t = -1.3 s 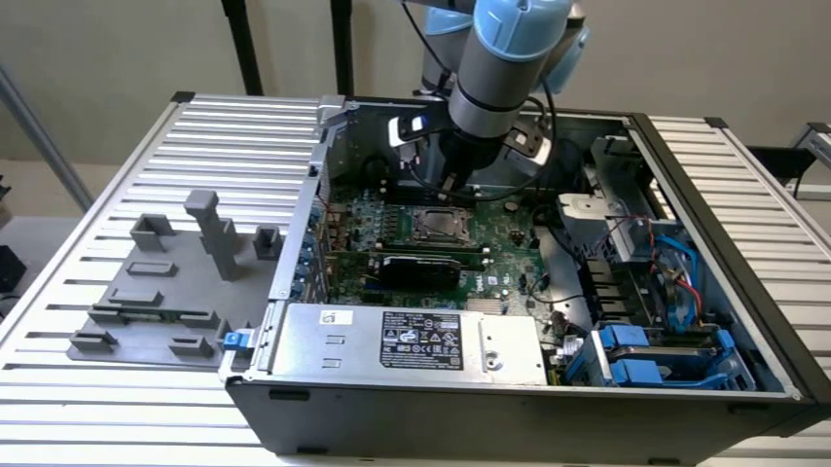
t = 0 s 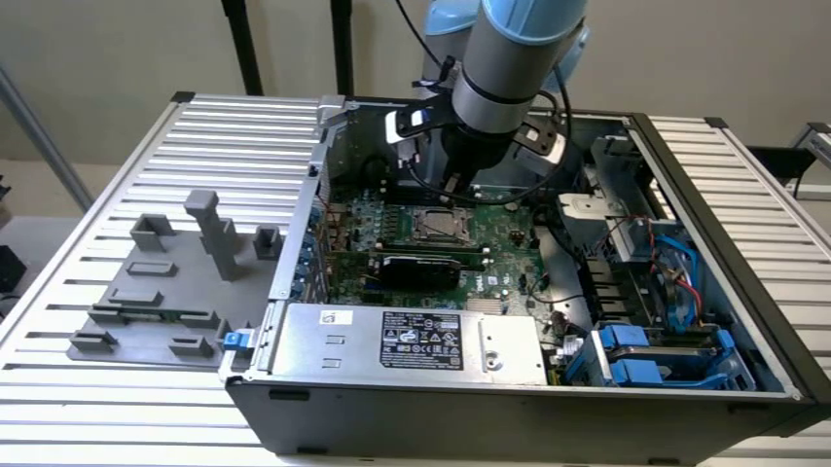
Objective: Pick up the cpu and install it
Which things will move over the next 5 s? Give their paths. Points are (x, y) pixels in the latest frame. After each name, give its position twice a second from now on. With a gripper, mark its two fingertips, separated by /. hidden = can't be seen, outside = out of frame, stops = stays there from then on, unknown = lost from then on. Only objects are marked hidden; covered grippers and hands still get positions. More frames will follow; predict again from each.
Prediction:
gripper: (448, 207)/(448, 206) (446, 210)/(446, 210) (439, 216)/(439, 216) (429, 220)/(430, 219) (425, 220)/(425, 220) (421, 222)/(421, 222) (417, 225)/(418, 225) (416, 226)/(416, 226) (414, 227)/(414, 226) stops

